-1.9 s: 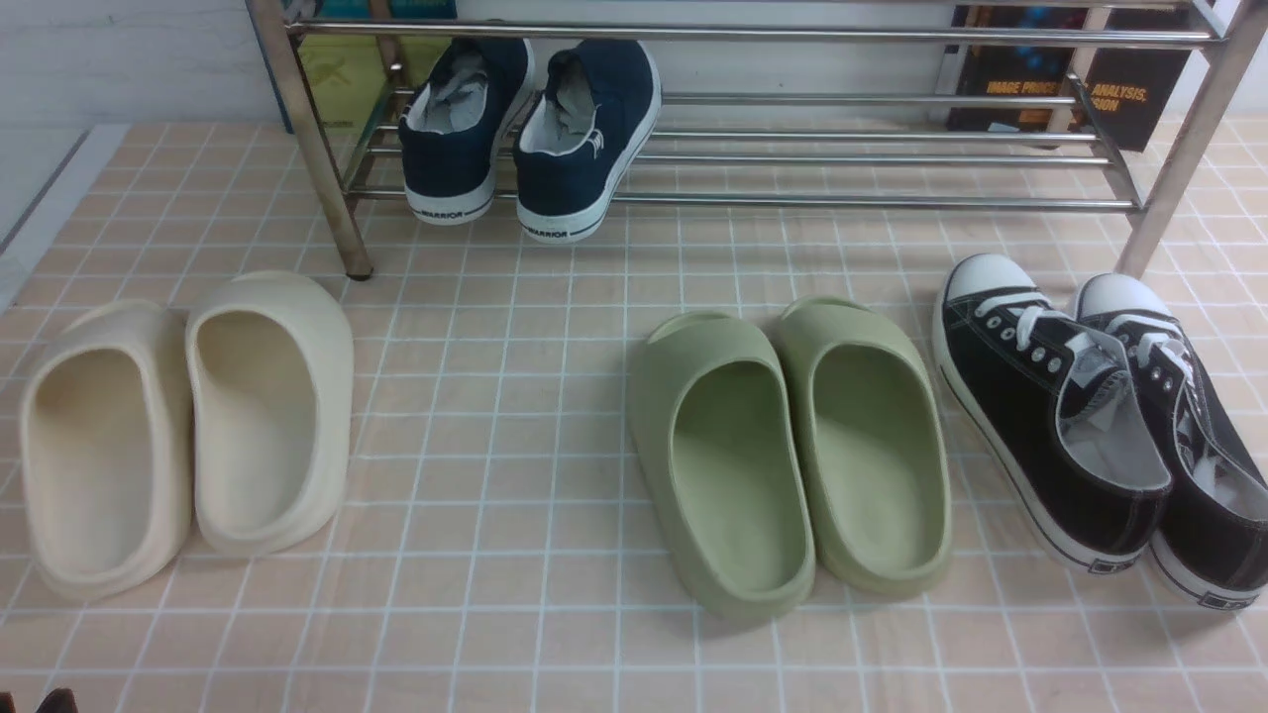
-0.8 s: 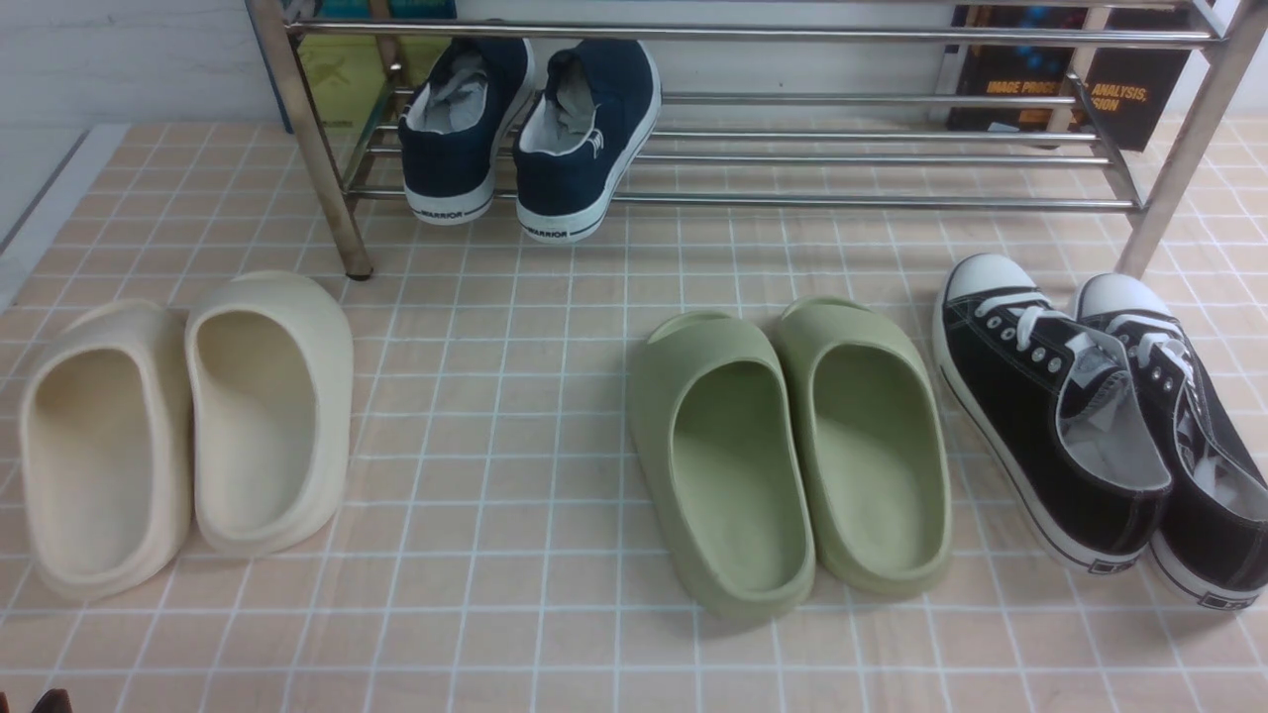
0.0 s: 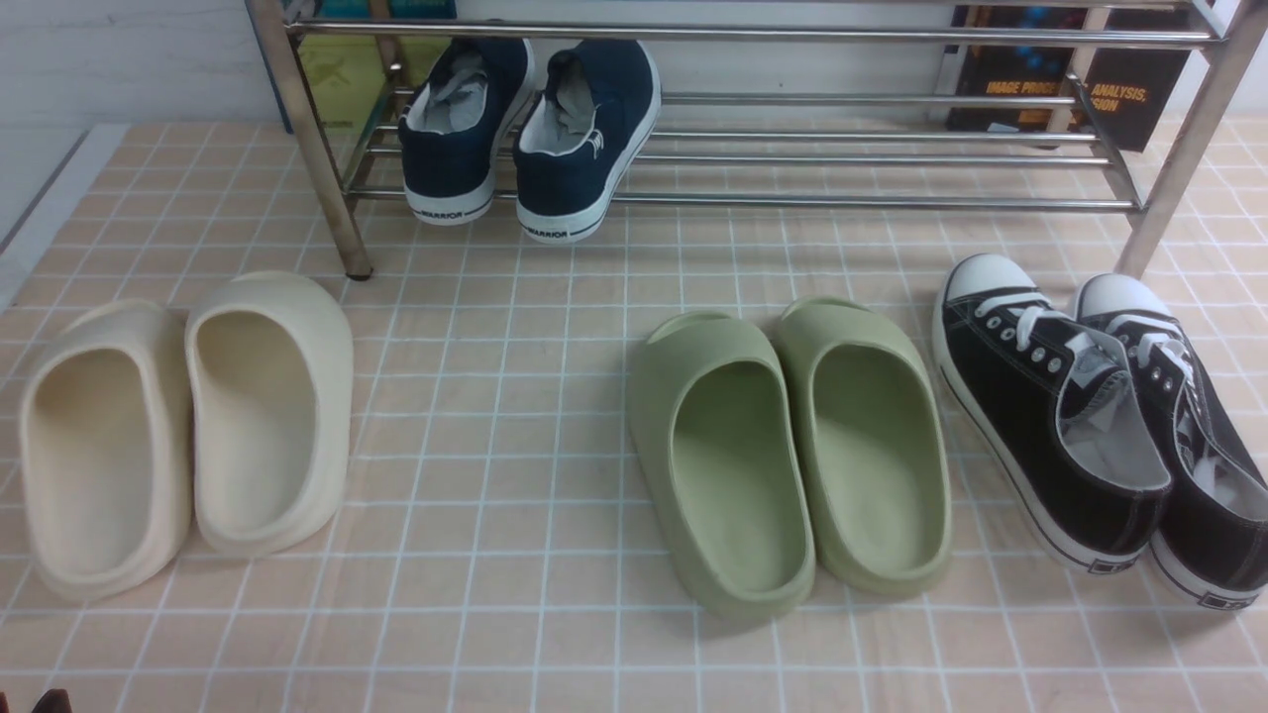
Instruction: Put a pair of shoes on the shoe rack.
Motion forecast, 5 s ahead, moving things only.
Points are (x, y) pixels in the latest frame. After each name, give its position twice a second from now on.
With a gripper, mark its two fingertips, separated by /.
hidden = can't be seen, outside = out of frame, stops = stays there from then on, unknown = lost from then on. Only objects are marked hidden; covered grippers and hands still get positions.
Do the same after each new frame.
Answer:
black canvas sneaker: (1046, 410) (1046, 410) (1046, 410) (1046, 410) (1046, 410) (1046, 410) (1046, 410) (1049, 315) (1017, 198) (941, 157) (898, 124)
robot's right gripper: outside outside outside outside outside (1099, 458)/(1140, 438) (1040, 519)/(1085, 498) (1087, 415)/(1090, 413) (1018, 273)/(1021, 272) (938, 205)/(940, 204) (894, 162)/(908, 154)

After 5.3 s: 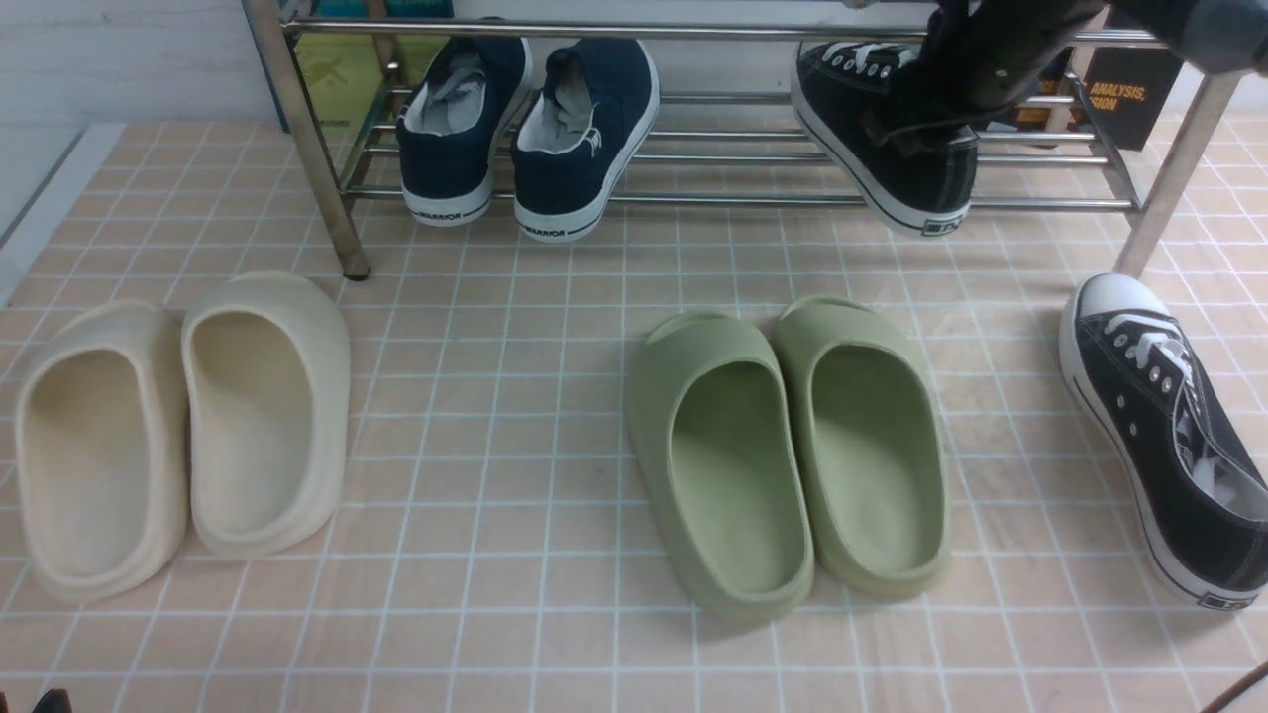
black canvas sneaker: (1171, 438) (1171, 438) (1171, 438) (1171, 438) (1187, 381) (1191, 284) (1143, 250) (1133, 222) (1048, 156) (1013, 137) (1008, 140)
robot's right gripper: (900, 145)/(947, 121) (1050, 123)/(1116, 97) (1225, 498)/outside (1158, 525)/(1220, 508) (1204, 477)/(1208, 476) (1169, 343)/(1173, 342) (1129, 321)/(1133, 320) (1138, 293)/(1142, 291) (1046, 201)/(1049, 199) (996, 199)/(998, 197) (986, 177)/(1032, 144)

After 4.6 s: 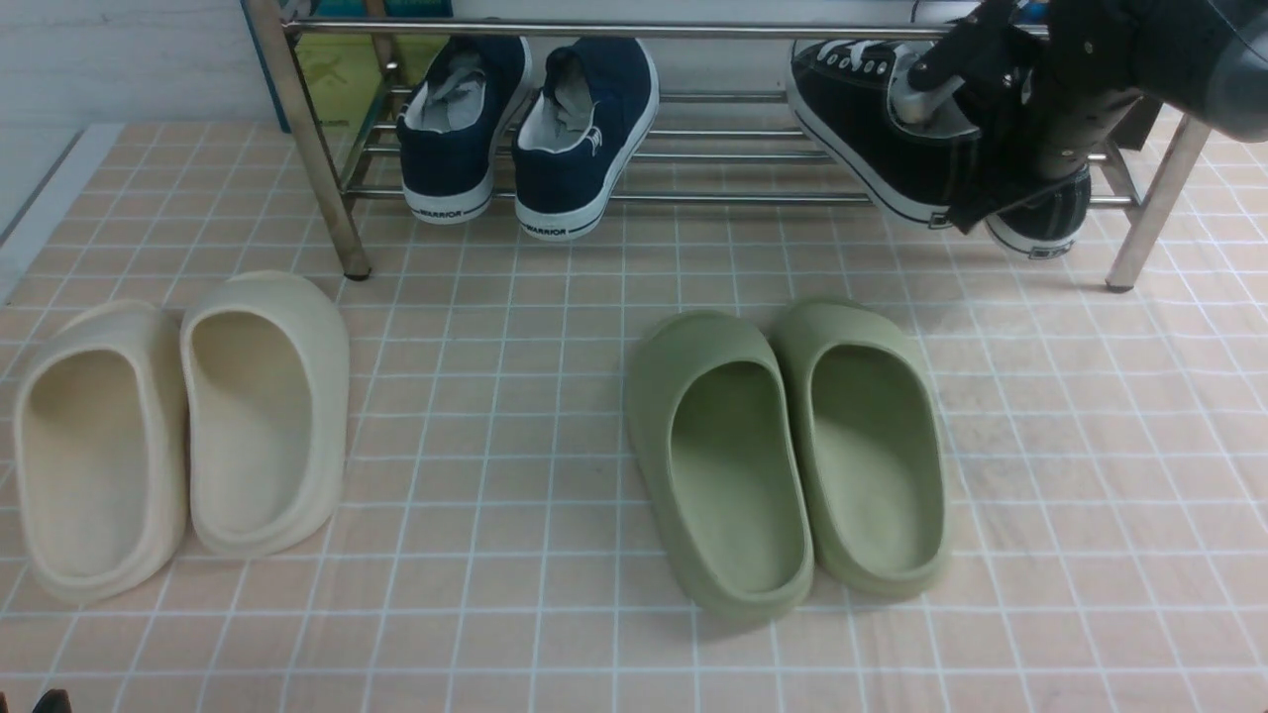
robot's right gripper: (995, 196)/(998, 193) (999, 181)/(1059, 140) (1087, 260)/(1107, 250) (1035, 212)/(1037, 211) (1086, 200)/(1145, 182) outside outside outside outside outside outside

